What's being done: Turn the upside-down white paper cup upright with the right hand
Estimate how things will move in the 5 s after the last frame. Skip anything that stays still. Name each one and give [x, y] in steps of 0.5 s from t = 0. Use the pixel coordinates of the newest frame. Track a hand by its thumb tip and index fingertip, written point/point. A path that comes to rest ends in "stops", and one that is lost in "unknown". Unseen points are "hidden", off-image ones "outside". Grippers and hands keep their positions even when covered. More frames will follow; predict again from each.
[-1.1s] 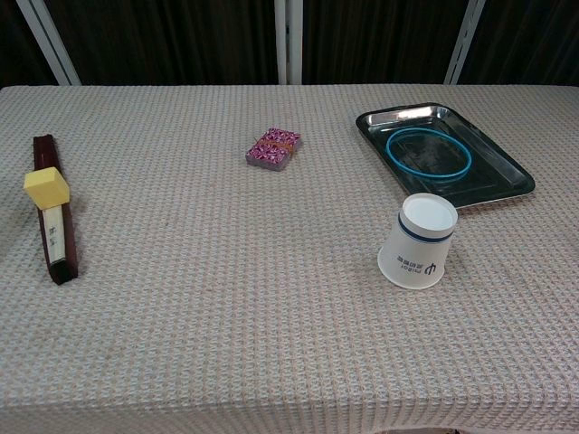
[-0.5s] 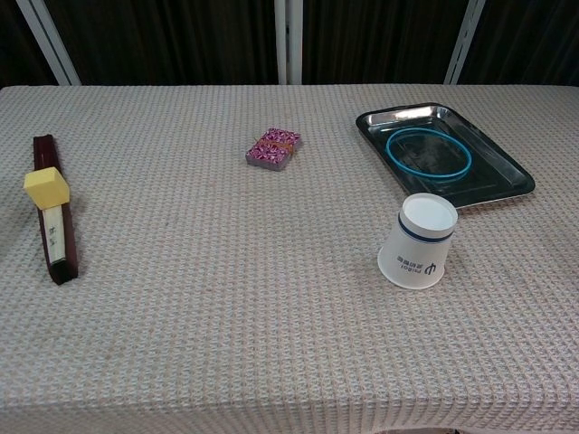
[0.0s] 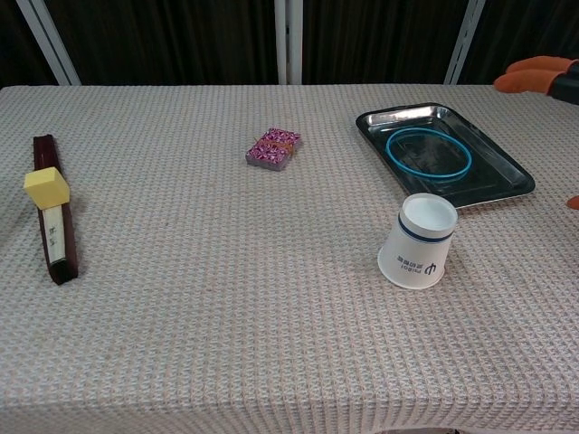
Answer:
white paper cup: [417, 241] [417, 241] [417, 241] [409, 227] [371, 206] [327, 192] [331, 205] [329, 205] [329, 205] [331, 206] [319, 187]
robot hand with orange fingertips: [569, 203]/[496, 84] [504, 254]/[394, 175] [454, 262]/[350, 196] [435, 242]/[343, 175] [389, 218]/[332, 148] [338, 200]/[321, 127] [350, 202]/[320, 110] [376, 213]/[298, 122] [364, 233]/[274, 158] [349, 237]/[261, 158] [322, 210]/[252, 112]

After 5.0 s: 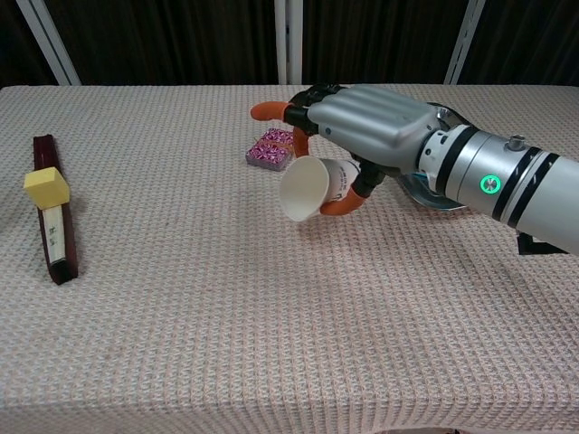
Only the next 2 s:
white paper cup: [319, 187] [317, 168] [330, 191] [352, 197] [355, 198]
robot hand with orange fingertips: [322, 210]/[252, 112] [315, 171]/[314, 76] [329, 193]/[328, 107] [409, 184]/[376, 74] outside

